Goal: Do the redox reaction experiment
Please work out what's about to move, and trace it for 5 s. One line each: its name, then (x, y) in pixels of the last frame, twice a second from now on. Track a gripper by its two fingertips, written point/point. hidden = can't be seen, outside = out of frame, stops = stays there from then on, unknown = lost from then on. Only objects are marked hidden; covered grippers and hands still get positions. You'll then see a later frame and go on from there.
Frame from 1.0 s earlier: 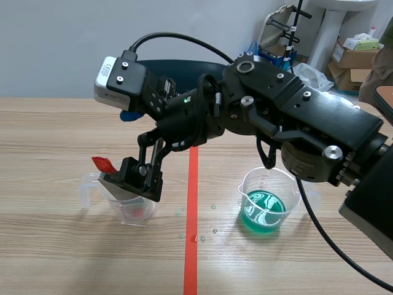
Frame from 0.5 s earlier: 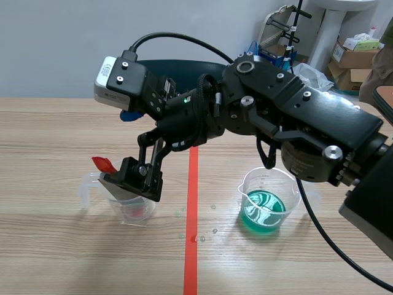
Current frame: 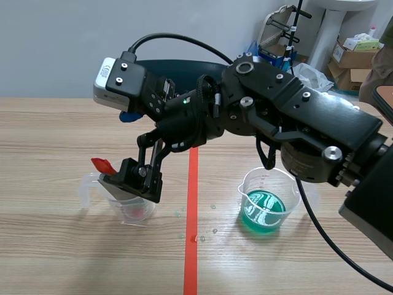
red and silver flat tool: (119, 187) (119, 187) (119, 187) (119, 187) (118, 193) (121, 199) stops
robot's right gripper: (110, 170)/(128, 116) (110, 170)/(128, 116) (110, 170)/(128, 116) (110, 170)/(128, 116) (107, 180)/(123, 124) (114, 208)/(130, 150) (118, 194)/(133, 128) (170, 143)/(197, 90) (237, 113)/(277, 60) (254, 104)/(311, 41) (260, 96)/(321, 44)

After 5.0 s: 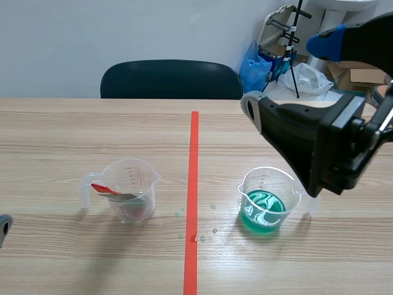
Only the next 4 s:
robot's left gripper: outside outside/(1, 211) outside/(4, 195) outside/(4, 195) outside/(4, 192) stops
robot's right gripper: (260, 96)/(321, 44) (260, 97)/(321, 46) (260, 98)/(321, 45) (260, 97)/(322, 44) (261, 102)/(321, 50) (261, 106)/(321, 53) (264, 120)/(321, 68) (264, 120)/(321, 68) (262, 113)/(321, 62)

